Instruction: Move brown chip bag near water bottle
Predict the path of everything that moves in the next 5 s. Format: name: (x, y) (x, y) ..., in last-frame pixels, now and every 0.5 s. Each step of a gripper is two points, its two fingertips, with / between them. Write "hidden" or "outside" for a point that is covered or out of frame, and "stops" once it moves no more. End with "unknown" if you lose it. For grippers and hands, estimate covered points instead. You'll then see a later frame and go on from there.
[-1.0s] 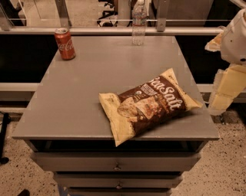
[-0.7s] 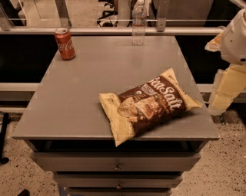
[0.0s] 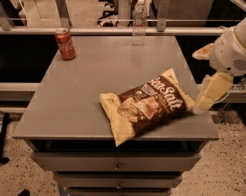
brown chip bag: (148, 105) (148, 105) (147, 104) (148, 101) (152, 95) (169, 78) (172, 67) (168, 60) (163, 52) (155, 44) (155, 40)
robot gripper with yellow fingers: (197, 112)/(193, 56) (184, 113)/(182, 64) (172, 109)/(173, 76) (166, 101)/(168, 83) (169, 92)/(173, 79) (185, 70)/(188, 59) (187, 56)/(190, 47) (183, 47)/(186, 38) (179, 38)/(182, 29) (170, 30)/(172, 22) (169, 27)/(170, 18)

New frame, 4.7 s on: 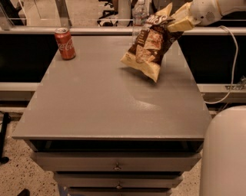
brown chip bag: (153, 41) (156, 39) (156, 40) (155, 42) (153, 43) (149, 43) (147, 42) (147, 42) (145, 43) (143, 44) (144, 45)
robot gripper with yellow fingers: (168, 28)/(170, 20) (169, 26)/(171, 18) (169, 28)/(171, 20) (167, 31)/(170, 23) (165, 33)/(168, 25) (162, 33)/(165, 25) (159, 32)/(163, 24) (158, 33)/(162, 25) (155, 36)/(160, 27) (153, 44)/(159, 27) (155, 53)/(168, 18)

